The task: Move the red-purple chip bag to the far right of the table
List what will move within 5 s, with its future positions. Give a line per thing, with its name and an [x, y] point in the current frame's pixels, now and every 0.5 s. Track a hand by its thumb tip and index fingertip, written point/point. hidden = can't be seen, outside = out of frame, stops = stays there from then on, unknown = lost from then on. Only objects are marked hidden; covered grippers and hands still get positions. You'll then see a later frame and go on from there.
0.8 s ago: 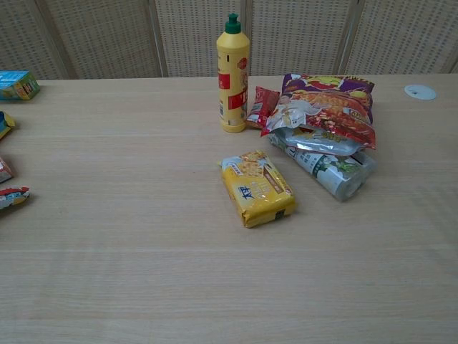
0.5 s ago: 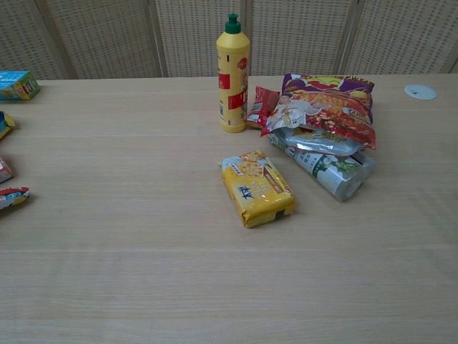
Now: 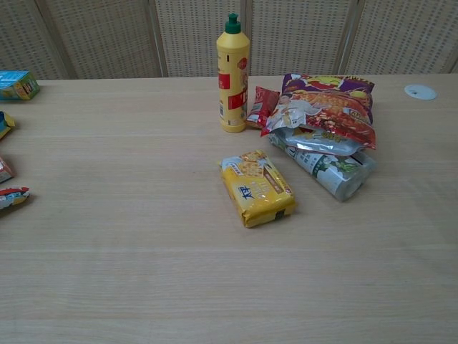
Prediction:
red-purple chip bag: [324, 113] [324, 113] [324, 114] [324, 114] [345, 118] [380, 132] [393, 138] [394, 140] [396, 141] [402, 141] [408, 140]
five-fingered robot hand: outside [432, 80]/[419, 54] [379, 96]/[370, 66] [327, 113]/[321, 77] [350, 138]/[337, 102] [400, 157]/[383, 123] [390, 132]/[383, 122] [377, 101]/[374, 86] [369, 96]/[371, 80] [373, 131]/[370, 91] [381, 149]/[372, 99]

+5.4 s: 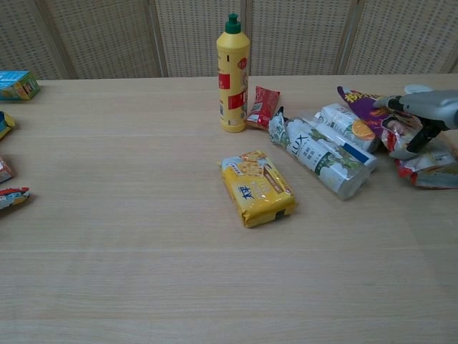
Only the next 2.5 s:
red-purple chip bag: [414, 140] [421, 145] [433, 130] [440, 75] [441, 30] [447, 3]
five-fingered robot hand: [390, 154]/[374, 105] [396, 146]/[386, 124] [409, 120]/[409, 109] [423, 60]/[425, 50] [423, 15]/[426, 4] outside

